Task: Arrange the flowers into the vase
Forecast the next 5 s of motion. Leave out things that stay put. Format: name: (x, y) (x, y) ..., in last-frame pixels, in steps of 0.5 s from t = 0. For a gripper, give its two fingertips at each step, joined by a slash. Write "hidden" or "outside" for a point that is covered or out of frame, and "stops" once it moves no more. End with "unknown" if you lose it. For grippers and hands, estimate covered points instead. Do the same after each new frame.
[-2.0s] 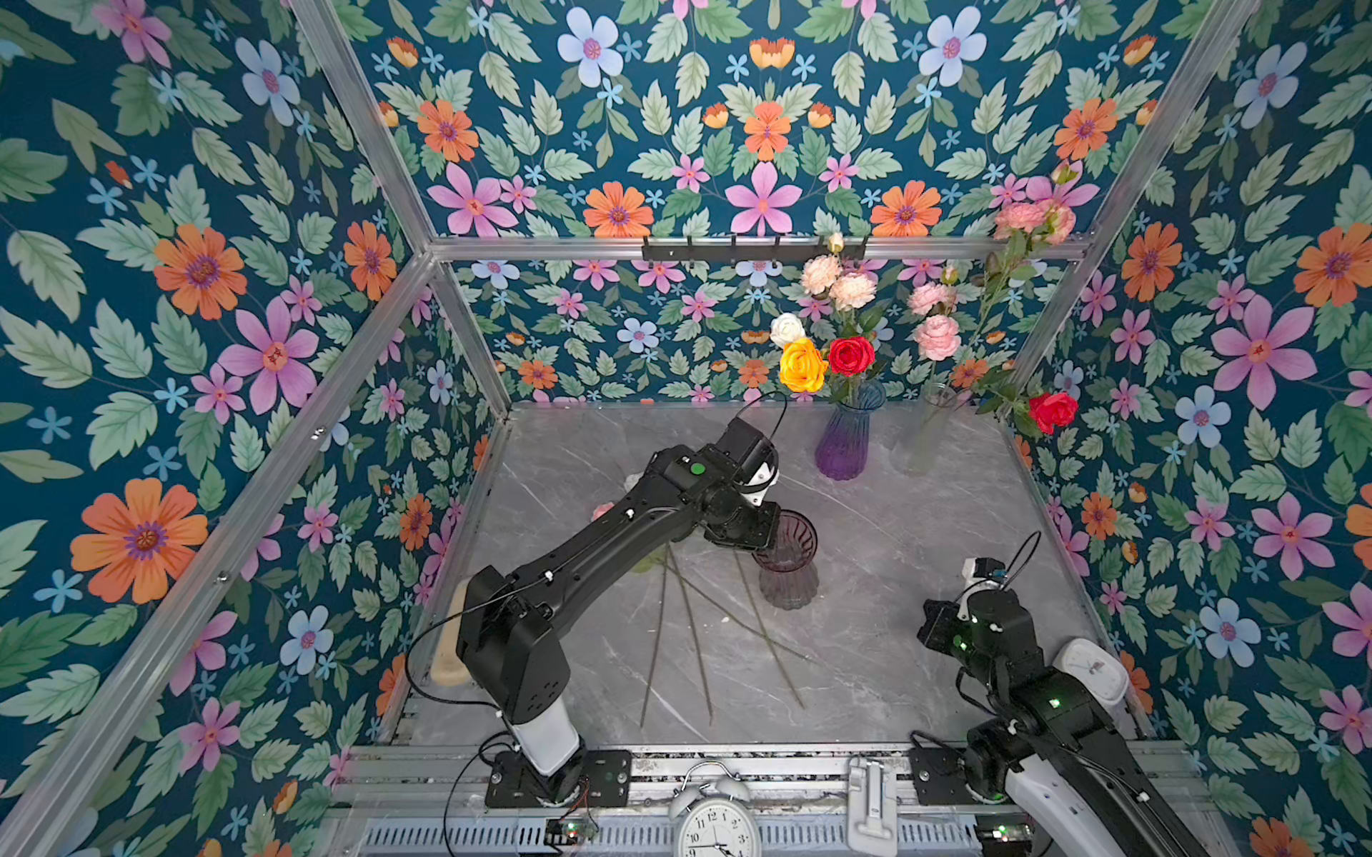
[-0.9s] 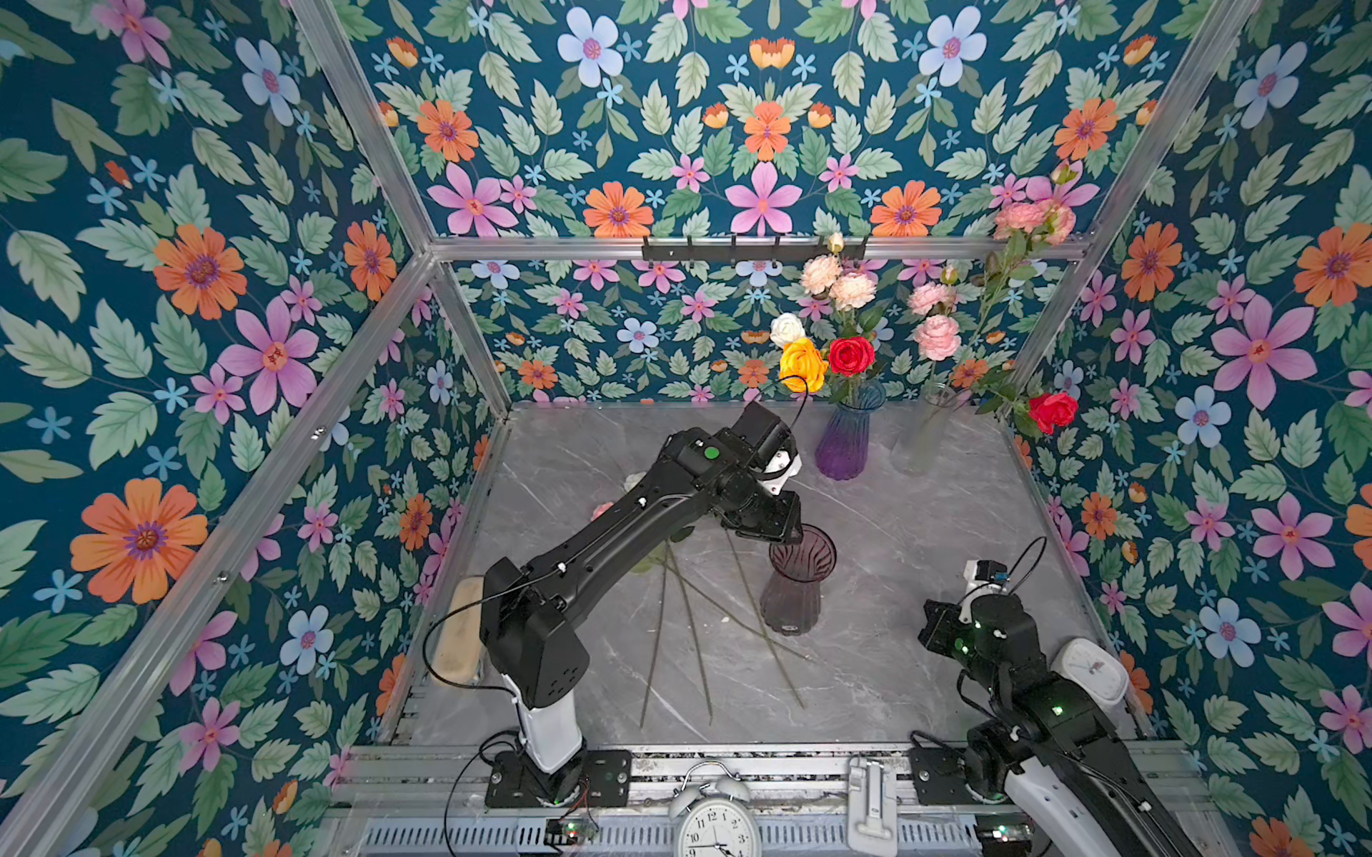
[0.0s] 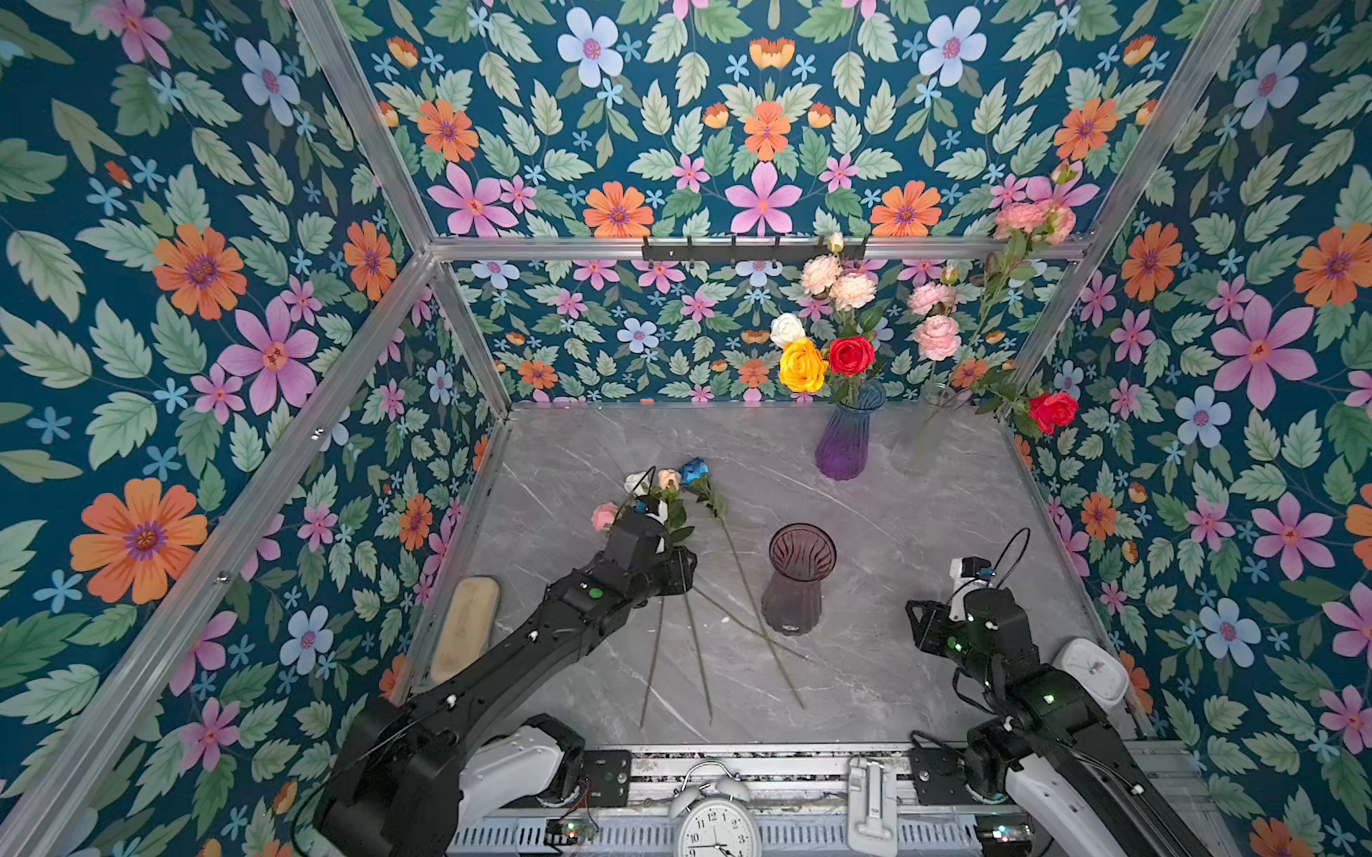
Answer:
cream rose: (662, 587) (662, 587) (662, 587) (662, 587) (662, 503) (670, 390) (738, 369) (761, 433) (785, 497) stops
robot's left gripper: (673, 561)/(695, 559) (658, 565)/(671, 564) (666, 578)/(674, 577) (671, 573)/(672, 573) (672, 505)/(673, 505) (679, 410)/(680, 410) (782, 413)/(782, 414) (806, 466)/(807, 468) (770, 503)/(786, 523) (700, 529)/(725, 538) (671, 551)/(694, 553)

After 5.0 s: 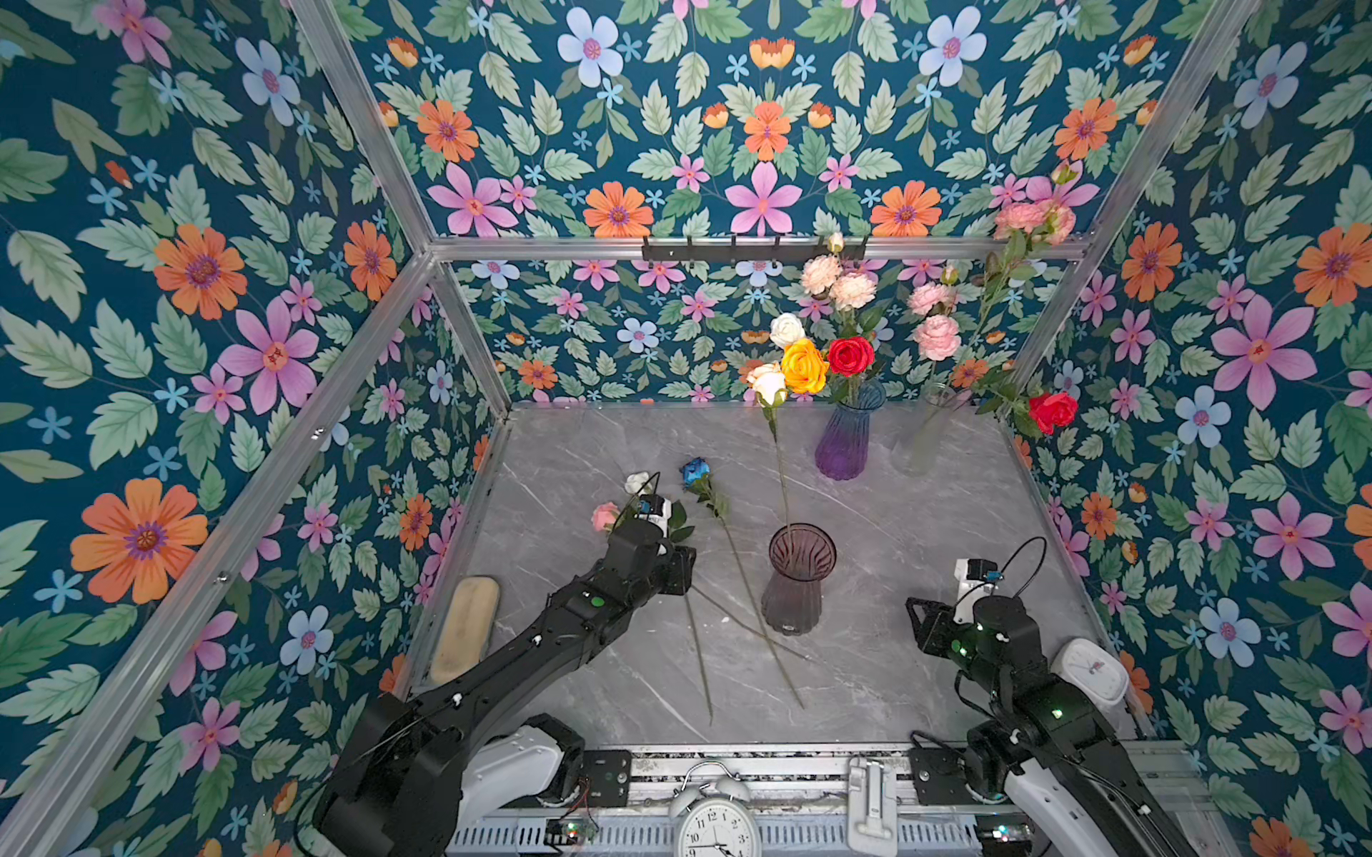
white rose with leaves: (677, 585) (677, 585) (677, 585) (677, 585) (670, 553) (660, 516) (705, 469) (716, 424) (737, 414) (775, 460) (800, 488)
robot's left gripper: (671, 551)/(694, 553) (663, 566)/(683, 566) (666, 566)/(685, 566) (671, 561)/(682, 561) (675, 555)/(676, 555) (665, 504)/(666, 504) (692, 468)/(693, 469) (726, 457)/(727, 458) (761, 443)/(762, 443) (778, 463)/(780, 466) (816, 480)/(834, 498)

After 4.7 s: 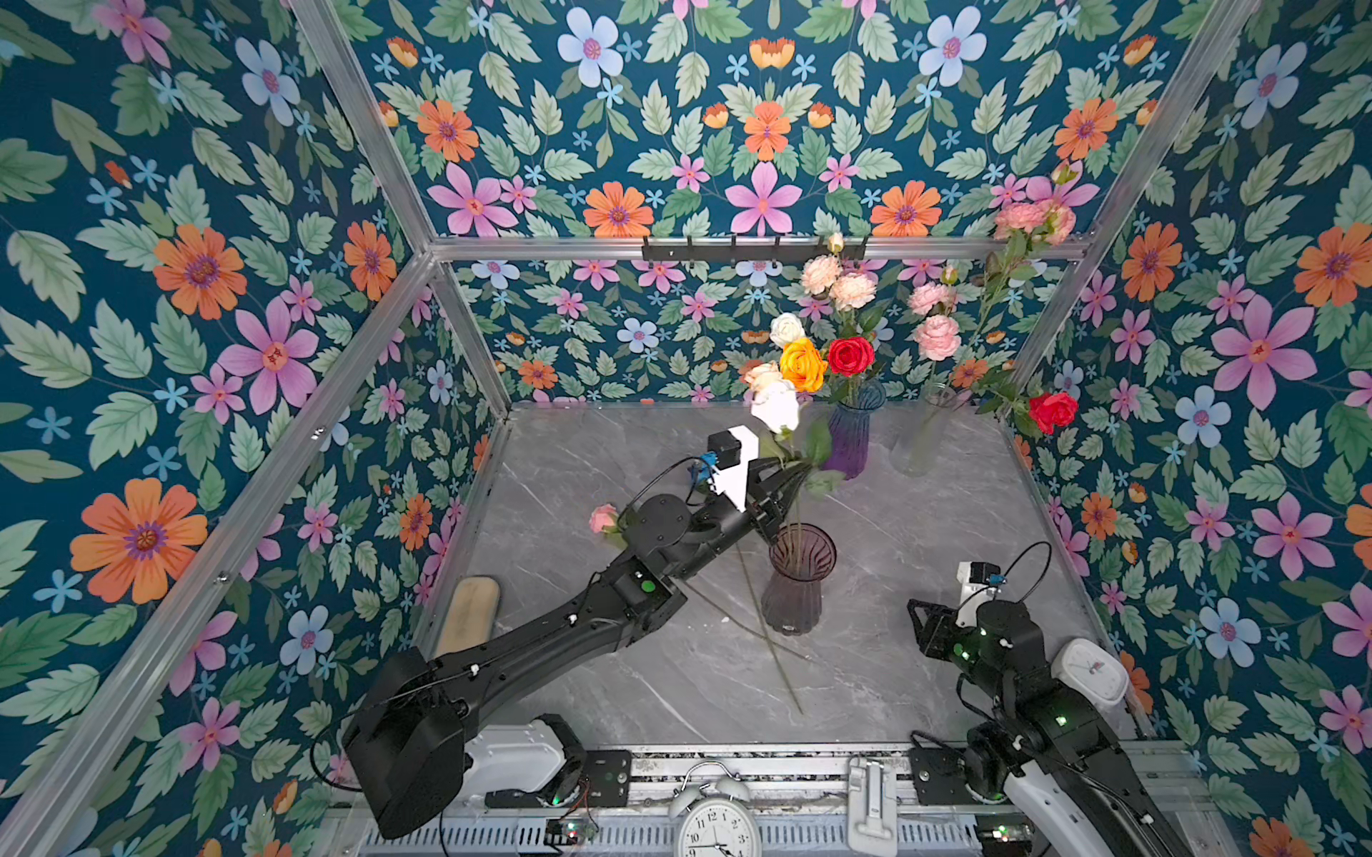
white rose with leaves: (789, 488) (808, 488) (826, 487) stops
blue rose: (748, 581) (748, 581) (748, 581) (748, 581) (748, 581) (748, 581) (748, 579) (748, 578) (748, 577) (732, 582) (701, 587)
robot's left gripper: (801, 456)/(810, 464) (807, 483)/(827, 500) (730, 495)/(750, 505) (667, 538)/(683, 534) (718, 525)/(729, 522) (727, 535)/(742, 534) (701, 533)/(716, 535) (707, 541)/(722, 542) (725, 523)/(734, 523) (719, 522)/(721, 522) (690, 526)/(700, 526)

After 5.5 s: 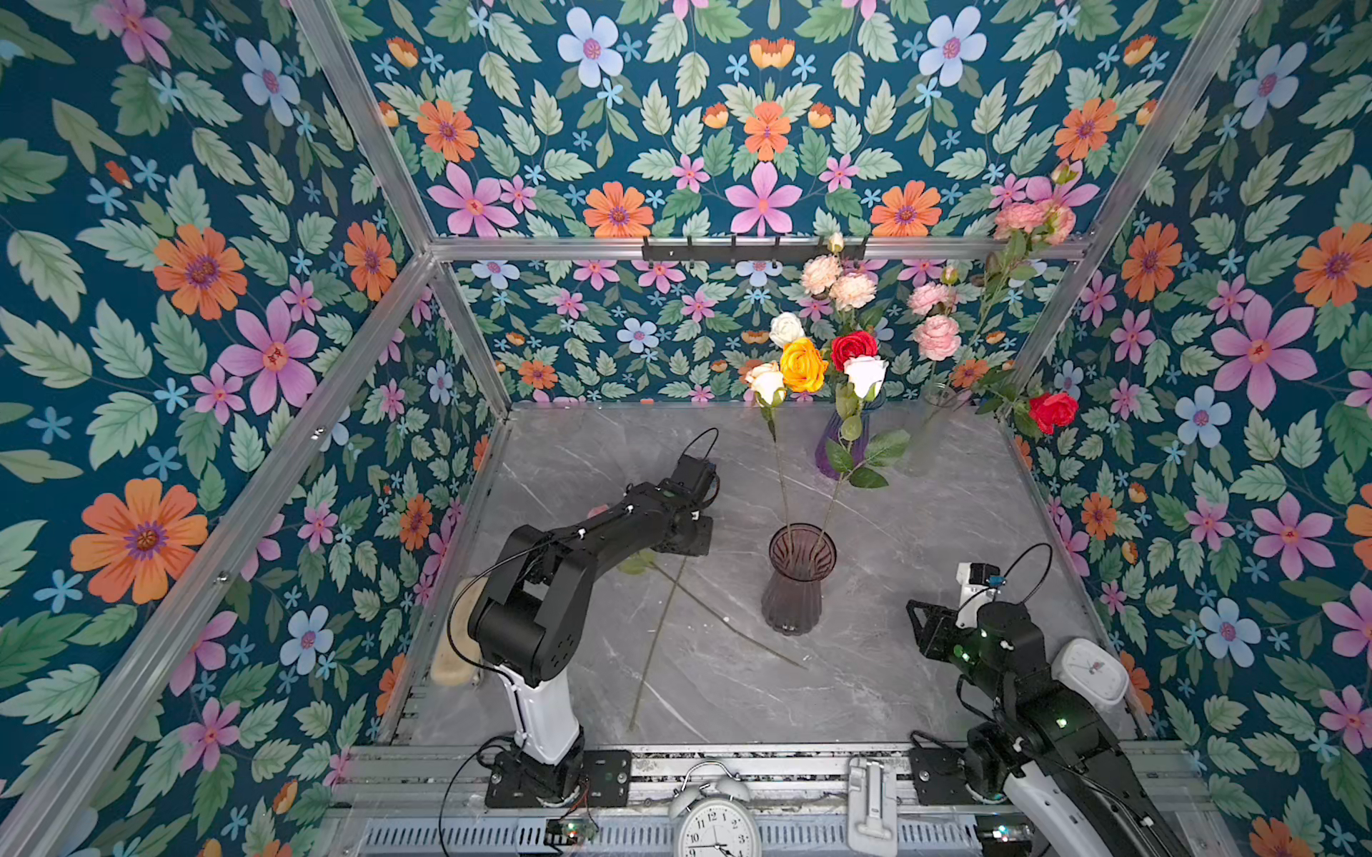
blue rose: (671, 591) (671, 591) (669, 593) (682, 557) (692, 465) (709, 408) (737, 382) (760, 400) (752, 388) (767, 412) (784, 454)
robot's left gripper: (685, 542)/(696, 543) (679, 564)/(687, 565) (682, 566)/(683, 566) (693, 531)/(693, 531) (702, 462)/(702, 462) (732, 411)/(732, 411) (760, 402)/(760, 402) (782, 423)/(782, 423) (774, 409)/(774, 409) (780, 424)/(780, 424) (796, 467)/(796, 467)

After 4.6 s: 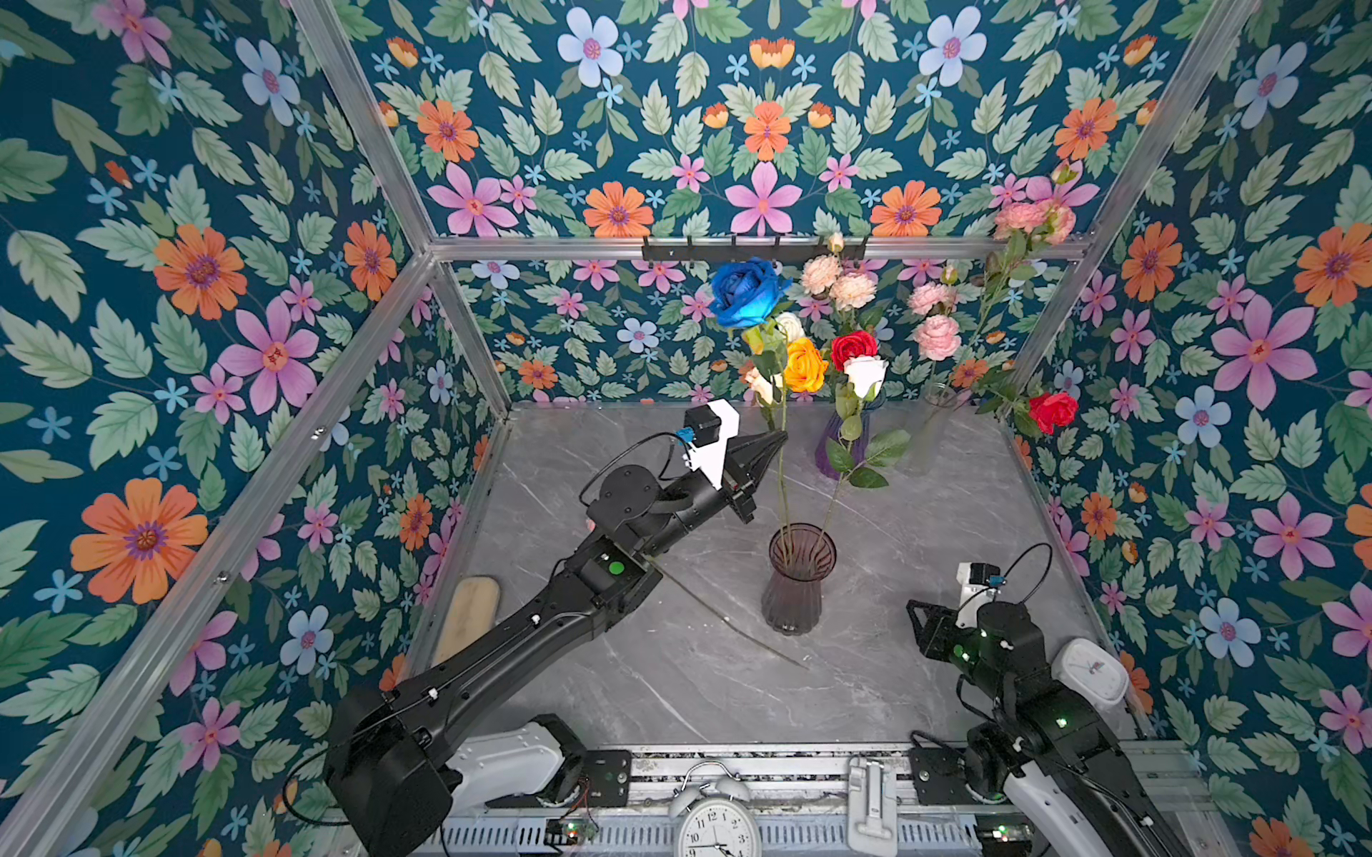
blue rose: (772, 420) (787, 463) (775, 475) (765, 484) stops
robot's left gripper: (785, 433)/(785, 433) (791, 466)/(802, 477) (759, 476)/(781, 494) (738, 477)/(769, 493) (714, 483)/(747, 499) (641, 546)/(670, 544) (632, 558)/(655, 546) (641, 583)/(662, 569) (658, 586)/(677, 570) (661, 587)/(679, 572) (653, 585)/(661, 580)

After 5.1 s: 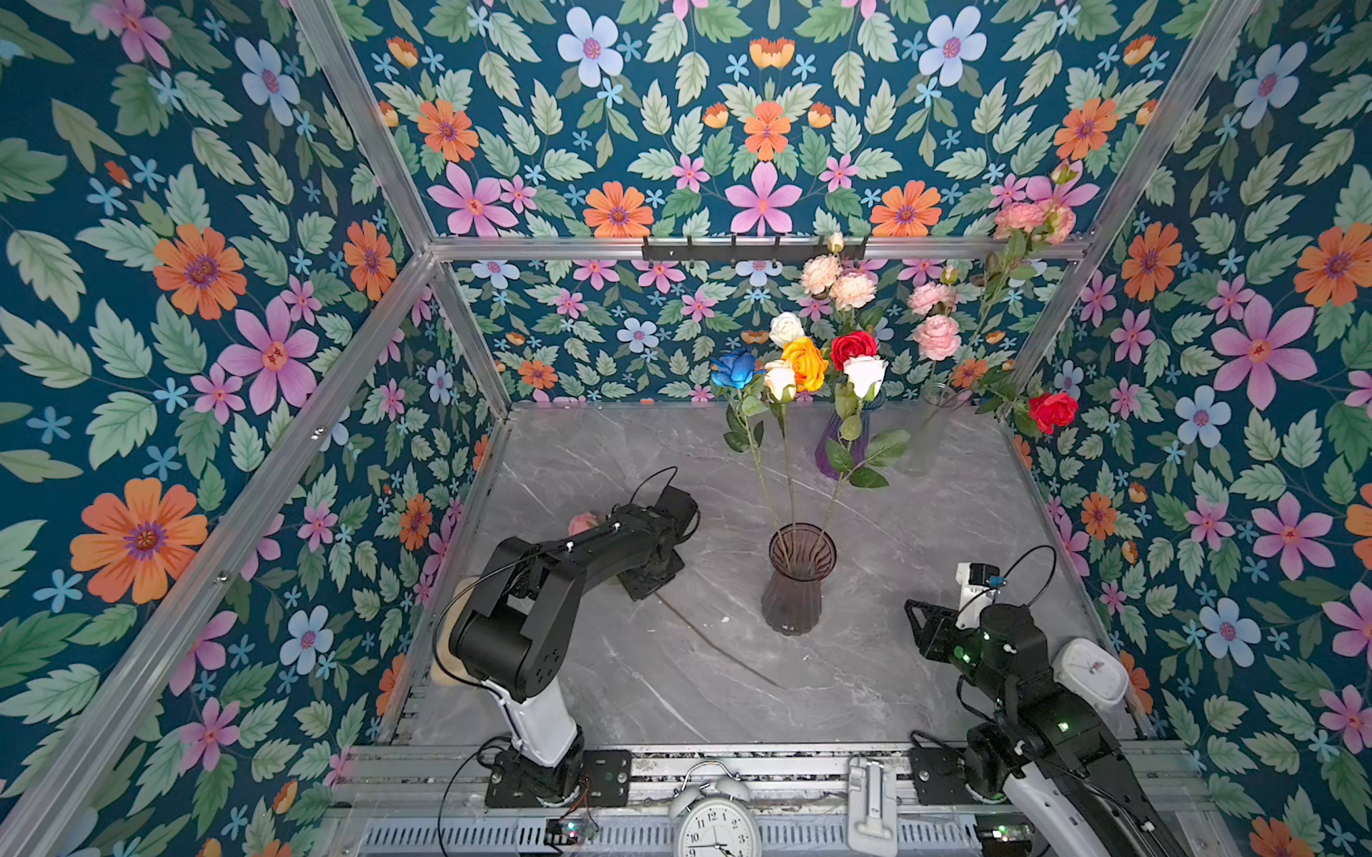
pink rose: (665, 600) (665, 600) (665, 600) (665, 600) (665, 600) (665, 600) (665, 600) (665, 600) (678, 592) (684, 589) (695, 585)
robot's left gripper: (645, 587)/(653, 582) (651, 554)/(664, 547) (614, 573)/(658, 562) (596, 581)/(643, 572) (627, 569)/(673, 561) (635, 570)/(678, 563) (622, 580)/(666, 569) (632, 595)/(675, 583) (645, 608)/(684, 595) (678, 605)/(699, 596) (692, 603)/(697, 601)
robot's right gripper: (907, 604)/(923, 607) (906, 607)/(921, 611) (905, 605)/(921, 609) (902, 605)/(918, 609) (890, 616)/(890, 616) (799, 686)/(805, 679) (756, 674)/(760, 670) (743, 668)/(748, 663) stops

